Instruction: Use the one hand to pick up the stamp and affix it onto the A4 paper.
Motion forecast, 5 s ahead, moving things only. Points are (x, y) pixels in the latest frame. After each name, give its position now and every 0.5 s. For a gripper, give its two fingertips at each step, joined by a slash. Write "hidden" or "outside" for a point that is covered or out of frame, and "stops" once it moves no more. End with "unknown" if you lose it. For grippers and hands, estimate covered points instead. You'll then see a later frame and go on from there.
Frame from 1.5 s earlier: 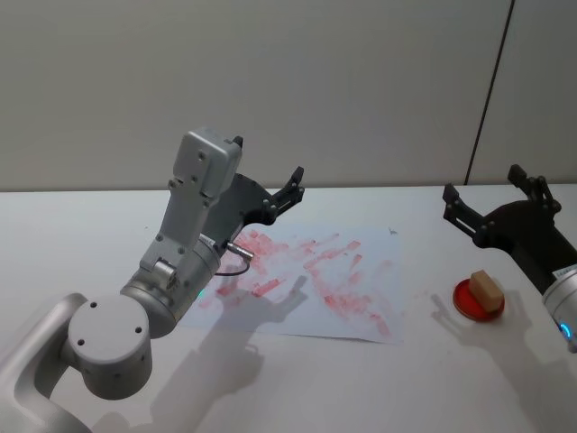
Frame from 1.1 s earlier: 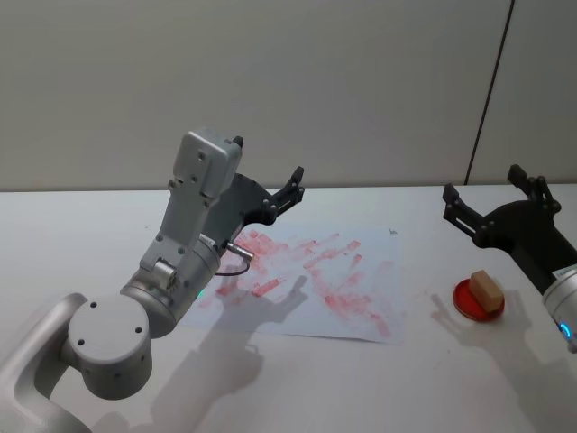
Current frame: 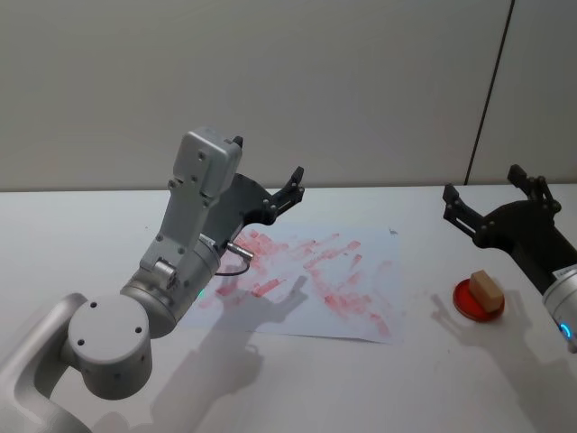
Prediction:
wooden block stamp: (486, 291) (486, 291) (486, 291) (486, 291) (486, 291) (486, 291) (485, 291) (472, 271) (412, 239) (369, 249) (352, 270)
robot's right gripper: (448, 194)/(509, 175) (470, 210)/(531, 192) (492, 242)/(552, 225) (487, 276)/(543, 259) (467, 294)/(520, 276) (463, 297)/(502, 283) (473, 295)/(487, 289) (461, 273)/(473, 268) (400, 235)/(411, 231) (356, 254)/(367, 249) (340, 275)/(351, 270)

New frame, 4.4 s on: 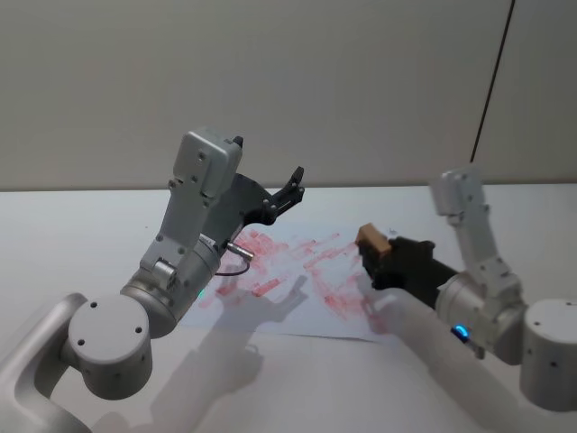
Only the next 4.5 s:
wooden block stamp: (373, 244) (352, 268) (349, 276) (351, 256) (391, 223) (434, 224) (461, 254) (482, 279) (482, 282) (481, 285)
robot's right gripper: (362, 248)/(373, 243) (342, 273)/(352, 267) (339, 282)/(350, 277) (340, 275)/(351, 271) (369, 218)/(380, 215) (450, 227)/(462, 225) (472, 262)/(484, 259) (470, 285)/(481, 281) (461, 292)/(483, 285) (449, 298)/(493, 283)

